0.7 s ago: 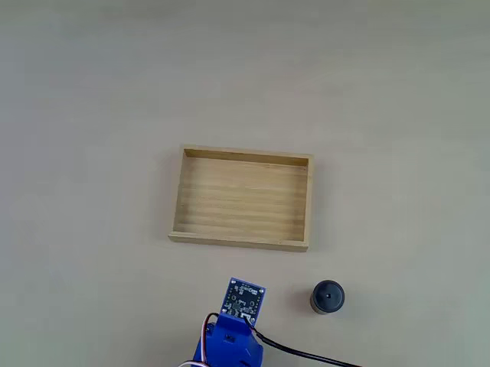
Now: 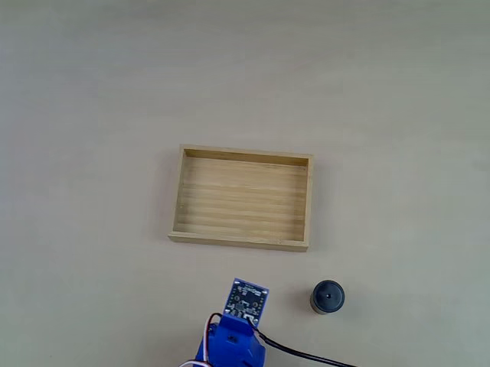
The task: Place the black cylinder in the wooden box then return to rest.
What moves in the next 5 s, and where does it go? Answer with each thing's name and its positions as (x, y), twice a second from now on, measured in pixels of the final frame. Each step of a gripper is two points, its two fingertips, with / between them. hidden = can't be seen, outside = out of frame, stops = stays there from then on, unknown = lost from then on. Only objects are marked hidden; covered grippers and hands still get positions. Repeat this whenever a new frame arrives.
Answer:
blue robot gripper: (240, 310)/(246, 311) (264, 310)/(273, 316) (288, 311)/(301, 320) (301, 299)/(326, 321) (302, 290)/(334, 317) (305, 286)/(338, 314) (310, 284)/(341, 310) (314, 281)/(341, 304) (316, 280)/(339, 299) (297, 266)/(322, 283) (253, 233)/(283, 242)

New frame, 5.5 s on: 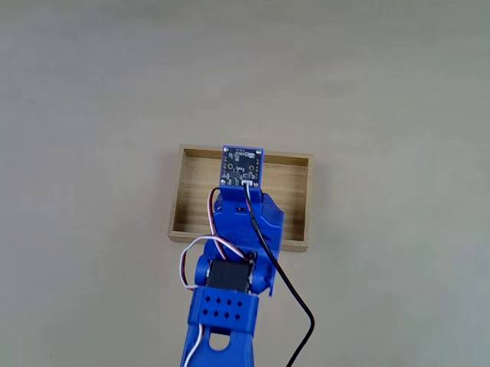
blue robot gripper: (231, 197)/(263, 201) (233, 198)/(262, 202) (234, 200)/(263, 203) (234, 200)/(263, 203) (233, 200)/(268, 203) (232, 199)/(272, 201) (230, 198)/(271, 201) (219, 198)/(261, 206) (228, 246)/(251, 252) (238, 285)/(245, 286) (235, 304)/(241, 306)

